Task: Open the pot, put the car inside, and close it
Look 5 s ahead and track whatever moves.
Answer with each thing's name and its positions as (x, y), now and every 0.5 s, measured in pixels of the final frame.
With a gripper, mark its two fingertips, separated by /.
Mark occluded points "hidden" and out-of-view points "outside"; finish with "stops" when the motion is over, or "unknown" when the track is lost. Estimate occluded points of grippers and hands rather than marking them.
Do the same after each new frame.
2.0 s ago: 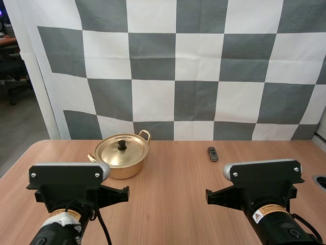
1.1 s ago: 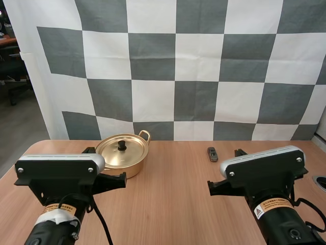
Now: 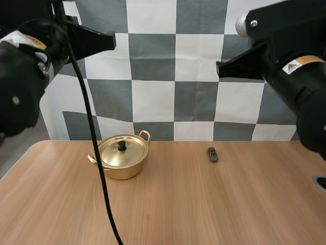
robot's left gripper: (74, 24)/(74, 24) (101, 33)/(101, 33) (119, 110)/(119, 110) (120, 131)/(120, 131) (103, 130)/(125, 138) (104, 109)/(127, 118) (111, 129)/(131, 137) (113, 134)/(132, 141) (113, 140)/(132, 147) (118, 140)/(136, 146) (118, 144)/(137, 150)
robot's right gripper: (255, 40)/(255, 40) (241, 62)/(241, 62) (238, 121)/(238, 120) (239, 128)/(239, 128) (232, 128)/(232, 128) (231, 131)/(231, 131) (231, 134)/(231, 134) stops

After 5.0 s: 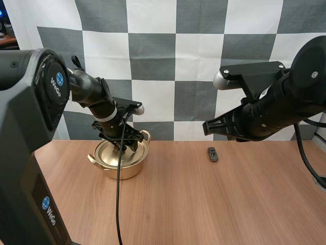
gold pot lid with black knob: (122, 151) (123, 152) (123, 138) (120, 109) (120, 70) (115, 53) (108, 43) (105, 37) (105, 37) (103, 37) (101, 37)
robot's left gripper: (118, 144)/(137, 150) (124, 145)/(131, 147) (123, 131)/(130, 133) (122, 104)/(129, 105) (118, 60)/(128, 62) (105, 19)/(120, 23) (99, 19)/(113, 23) (99, 19)/(114, 23) (99, 19)/(114, 23) (98, 19)/(113, 23) (96, 19)/(111, 24)
robot's right gripper: (230, 135)/(230, 135) (230, 135)/(230, 135) (230, 135)/(230, 135) (231, 129)/(231, 129) (236, 113)/(237, 113) (222, 140)/(222, 140) (219, 138)/(220, 138) (212, 138)/(232, 130) (209, 135)/(229, 127) (206, 153)/(225, 146) (204, 151)/(222, 144)

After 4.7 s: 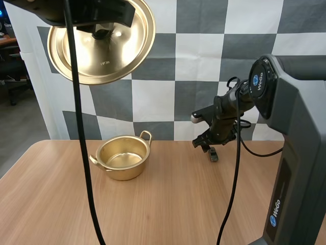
gold pot lid with black knob: (101, 37) (101, 38) (100, 38) (99, 38) (95, 32) (61, 27) (25, 23) (5, 22) stops
dark gray toy car: (212, 154) (212, 154) (211, 154) (211, 155) (214, 132) (186, 118) (159, 114) (148, 126) (136, 136) (126, 141) (125, 148)
robot's left gripper: (97, 19)/(111, 24) (96, 19)/(111, 24) (96, 19)/(111, 24) (95, 20)/(109, 24) (91, 15)/(107, 19) outside outside outside outside outside outside
robot's right gripper: (205, 150)/(223, 143) (203, 155)/(221, 149) (206, 154)/(214, 152) (205, 153)/(214, 151) (208, 132)/(218, 129) (191, 109)/(200, 105) (142, 110)/(151, 106) (139, 124)/(147, 121) (125, 138)/(132, 134) (117, 138)/(124, 135) (117, 146)/(124, 143)

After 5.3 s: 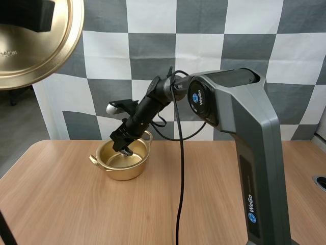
gold pot lid with black knob: (7, 22) (7, 22) (7, 22) (7, 22) (7, 22) (7, 22) (15, 35) (44, 66) (91, 99) (106, 121) (113, 129)
dark gray toy car: (124, 150) (122, 158) (123, 159) (122, 161) (120, 163) stops
robot's left gripper: outside outside outside outside outside outside outside (38, 52)/(56, 60) (95, 86)/(106, 91) (110, 114)/(118, 117) (118, 129)/(125, 131)
robot's right gripper: (116, 148)/(122, 145) (113, 157)/(120, 154) (115, 158)/(122, 155) (115, 156)/(122, 154) (113, 158)/(123, 154) (105, 148)/(120, 144) (110, 137)/(126, 131) (141, 74)/(161, 70) (179, 35)/(208, 23) outside outside

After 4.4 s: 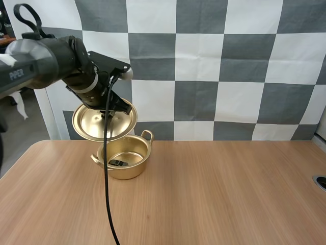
gold pot lid with black knob: (104, 119) (111, 128) (118, 136) (125, 144) (125, 149) stops
robot's left gripper: (106, 109)/(115, 112) (118, 127)/(125, 130) (122, 135)/(129, 137) (127, 136)/(134, 138) (127, 140)/(134, 142) (127, 141)/(134, 143) (121, 140)/(138, 146) (121, 131)/(139, 138) (122, 130)/(141, 134) (117, 116)/(134, 122) (120, 88)/(120, 88)

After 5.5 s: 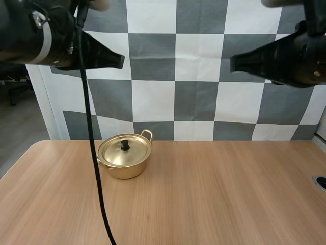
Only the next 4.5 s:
robot's left gripper: (94, 55)/(94, 55) (75, 72)/(75, 72) (70, 109)/(70, 109) (92, 157)/(92, 157) (98, 175)/(98, 175) (97, 172)/(97, 172) stops
robot's right gripper: (268, 68)/(268, 68) (253, 118)/(253, 118) (246, 146)/(246, 146) (243, 159)/(243, 159) (234, 164)/(234, 164) (232, 167)/(232, 167) (236, 168)/(236, 168) (236, 171)/(238, 171) (232, 172)/(232, 172) (230, 174)/(230, 174)

